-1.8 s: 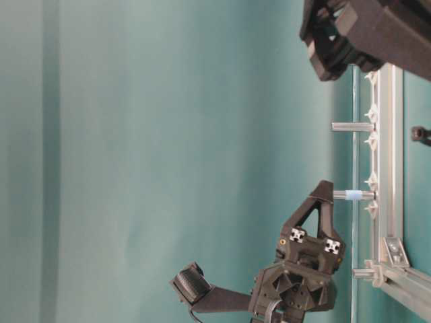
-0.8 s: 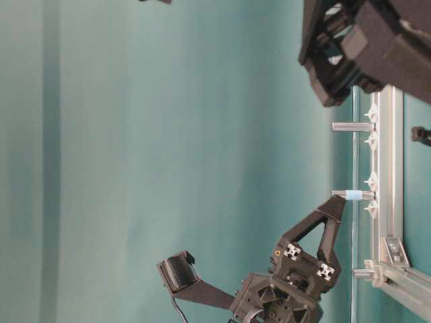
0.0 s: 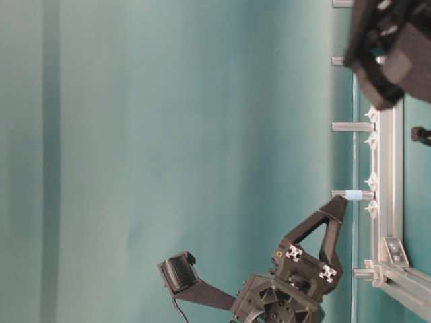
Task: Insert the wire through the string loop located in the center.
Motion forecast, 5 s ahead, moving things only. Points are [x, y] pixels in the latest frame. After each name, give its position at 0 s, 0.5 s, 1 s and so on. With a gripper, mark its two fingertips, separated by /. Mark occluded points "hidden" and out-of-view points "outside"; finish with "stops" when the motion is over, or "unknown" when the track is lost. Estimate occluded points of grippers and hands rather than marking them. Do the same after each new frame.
left gripper: [347, 199]/[340, 196] [351, 203]/[344, 199] [355, 207]/[348, 203] [357, 208]/[351, 204] [358, 209]/[352, 205] [357, 209]/[351, 205] [354, 211]/[348, 207] [352, 213]/[346, 209] [355, 211]/[348, 207] stops

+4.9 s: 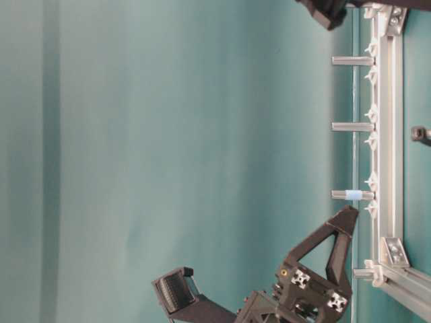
left gripper: [358, 211]/[351, 206] [358, 211]/[351, 206] [359, 211]/[352, 206] [359, 210]/[352, 206] [359, 210]/[352, 205] [359, 210]/[352, 205] [360, 210]/[353, 205] [360, 210]/[353, 204] [361, 208]/[354, 203] [373, 206]/[364, 200] [406, 209]/[395, 202]

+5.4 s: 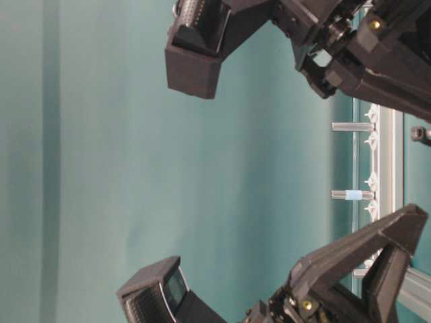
left gripper: [426, 215]/[414, 205] [430, 212]/[425, 199] [430, 211]/[426, 192] outside outside outside outside outside outside outside outside

